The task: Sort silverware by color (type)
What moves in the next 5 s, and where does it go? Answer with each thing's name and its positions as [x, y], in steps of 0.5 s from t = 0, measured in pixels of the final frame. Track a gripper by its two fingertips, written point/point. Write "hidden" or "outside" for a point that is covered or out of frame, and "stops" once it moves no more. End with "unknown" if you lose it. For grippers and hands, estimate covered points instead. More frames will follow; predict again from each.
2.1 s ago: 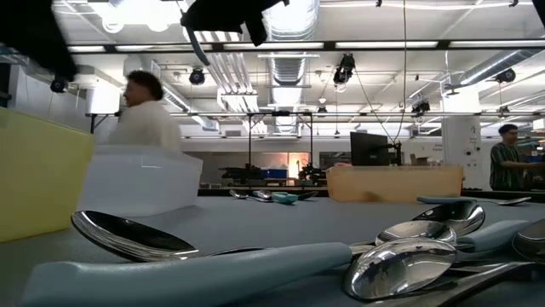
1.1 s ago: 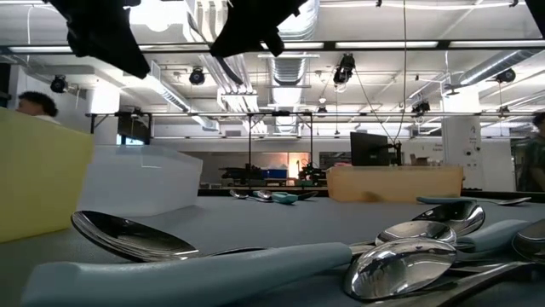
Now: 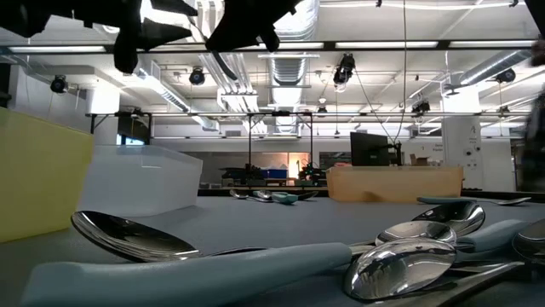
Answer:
spoon with light blue handle: [216, 53] [214, 52] [170, 73] [126, 94] [92, 103] hidden hidden hidden hidden hidden hidden
spoon with light blue handle: [240, 264] [240, 264] [240, 264] [240, 264] [240, 264] [240, 264] [247, 247] [235, 261] [217, 266] [262, 259] [229, 120]
all-metal spoon: [294, 248] [294, 248] [294, 248] [294, 248] [294, 248] [294, 248] [301, 247] [302, 247] [306, 247] [310, 248] [311, 249]
all-metal spoon: [344, 243] [344, 243] [344, 243] [344, 243] [344, 243] [344, 243] [344, 243] [344, 243] [344, 243] [362, 240] [368, 239]
spoon with light blue handle: [441, 258] [441, 258] [441, 258] [441, 258] [441, 258] [441, 258] [445, 265] [441, 266] [442, 266] [477, 273] [485, 275]
all-metal spoon: [481, 278] [481, 278] [481, 278] [481, 278] [481, 278] [481, 278] [507, 288] [509, 291] [509, 291] hidden hidden
robot's left gripper: [194, 31]/[199, 15] [202, 38]/[206, 30] [197, 35]/[197, 35] [154, 85]/[154, 85] [98, 92]/[97, 92] [84, 104]/[78, 97] [95, 70]/[85, 57] [38, 34]/[17, 13] [14, 26]/outside [14, 31]/outside [23, 30]/outside
robot's right gripper: [212, 47]/[213, 48] [210, 45]/[211, 46] [219, 59]/[224, 64] [300, 110]/[308, 113] [323, 101]/[335, 109] [329, 88]/[350, 108] [430, 156]/[445, 178] [316, 86]/[322, 118] [281, 172]/[275, 188] [274, 222]/[273, 222] [224, 30]/[224, 34]

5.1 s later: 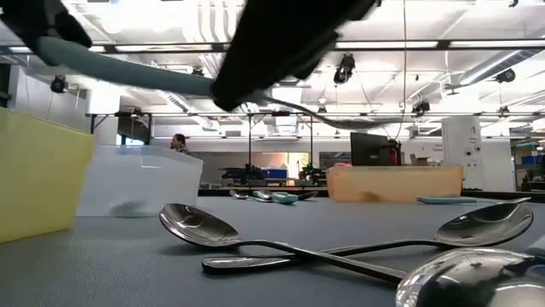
spoon with light blue handle: [217, 85] [228, 67] [218, 53] [207, 40] [195, 39] [161, 67] [122, 107] hidden hidden hidden hidden
robot's left gripper: [43, 28]/[21, 6] [141, 19]/[136, 3] [168, 27]/[171, 15] [172, 10]/outside [175, 3]/[176, 1] [161, 30]/[161, 28] [115, 89]/[116, 88] [90, 107]/[92, 100] [60, 119]/[59, 117] [62, 116]/[58, 114] [63, 108]/[58, 104]
robot's right gripper: [213, 30]/[213, 33] [214, 61]/[215, 62] [195, 29]/[196, 29] [184, 14]/[185, 15] [179, 11]/[184, 14] [234, 30]/[248, 45] [291, 73]/[302, 80] [326, 63]/[335, 77] [386, 112]/[395, 132] [270, 118]/[307, 149] [253, 197]/[295, 214]

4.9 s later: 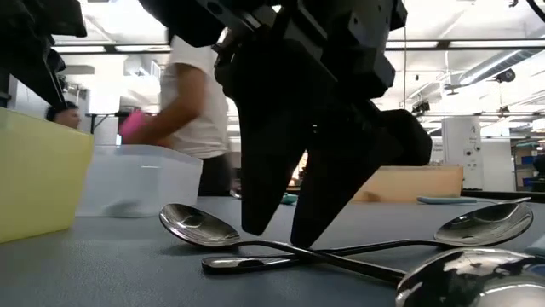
all-metal spoon: [311, 249] [311, 249] [324, 239] [337, 230] [331, 189] [266, 58] hidden hidden hidden hidden hidden
robot's left gripper: [63, 109]/[58, 106] [64, 104]/[59, 100] [66, 103]/[60, 99] [66, 103]/[61, 99] [87, 83]/[84, 73] [138, 63]/[138, 48] [203, 26]/[212, 13] outside outside outside outside
robot's right gripper: [252, 184]/[295, 204] [273, 259]/[304, 261] [287, 228]/[299, 223] [303, 231]/[311, 228] [282, 154]/[282, 154] [239, 18]/[239, 18] outside outside outside outside [313, 10]/[320, 20]

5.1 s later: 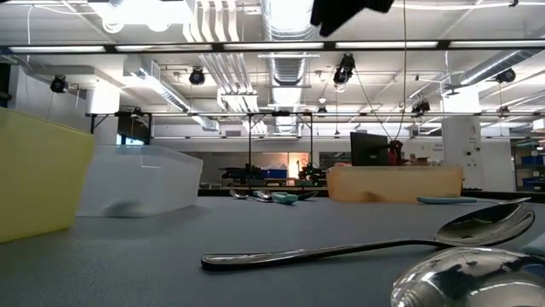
all-metal spoon: [368, 237] [368, 237] [368, 237] [367, 236] [361, 234] [320, 184] [231, 52] [213, 9] [206, 3] [199, 3] [192, 4]
robot's right gripper: [317, 19]/[324, 30] [367, 51]/[369, 69] [421, 62]/[407, 89] [391, 139]/[361, 148] [369, 214]/[358, 212] [318, 133]/[318, 133] [201, 17]/[201, 17] outside outside outside outside

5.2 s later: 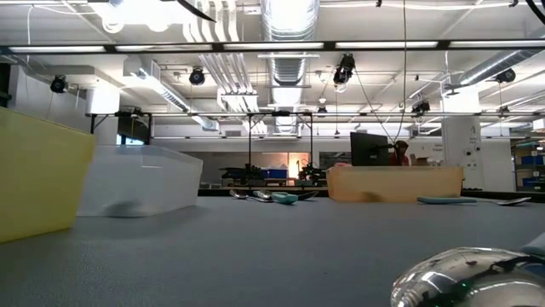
all-metal spoon: [189, 4] [170, 22] [158, 32] hidden hidden hidden hidden hidden hidden hidden hidden
spoon with light blue handle: [482, 275] [482, 275] [482, 275] [482, 275] [482, 275] [482, 275] [482, 275] [465, 268] [412, 237] [344, 178] [277, 108]
robot's left gripper: outside outside [131, 4]/[131, 4] outside outside outside outside [15, 57]/outside [44, 54]/[20, 46] [77, 48]/[66, 42] [112, 52]/[110, 38]
robot's right gripper: outside outside outside/[217, 5] [265, 14]/[271, 26] [370, 24]/[368, 39] [436, 29]/[417, 61] outside/[492, 134] outside/[487, 209] [492, 208]/[486, 208] [324, 137]/[323, 137] [195, 14]/[195, 15]

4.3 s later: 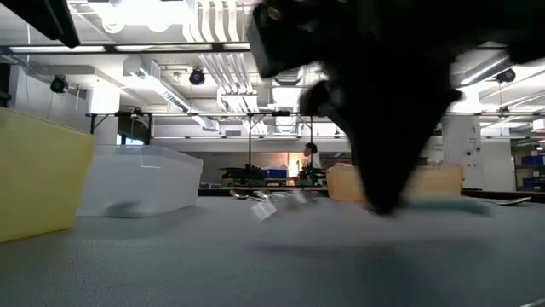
spoon with light blue handle: [371, 206] [304, 136] [237, 66] [183, 10] [180, 8] [181, 6] [148, 30] [106, 70] [81, 92] hidden hidden
robot's left gripper: [75, 48]/[60, 42] [94, 46]/[90, 37] [158, 43]/[160, 25] [177, 9]/outside [184, 2]/outside outside [161, 40]/[162, 39] [84, 117]/[84, 117] [44, 139]/[38, 138] [54, 121]/[36, 117] [75, 94]/[55, 88]
robot's right gripper: [379, 164]/[378, 164] [229, 65]/[229, 66] outside outside outside outside outside outside outside outside/[410, 21] outside

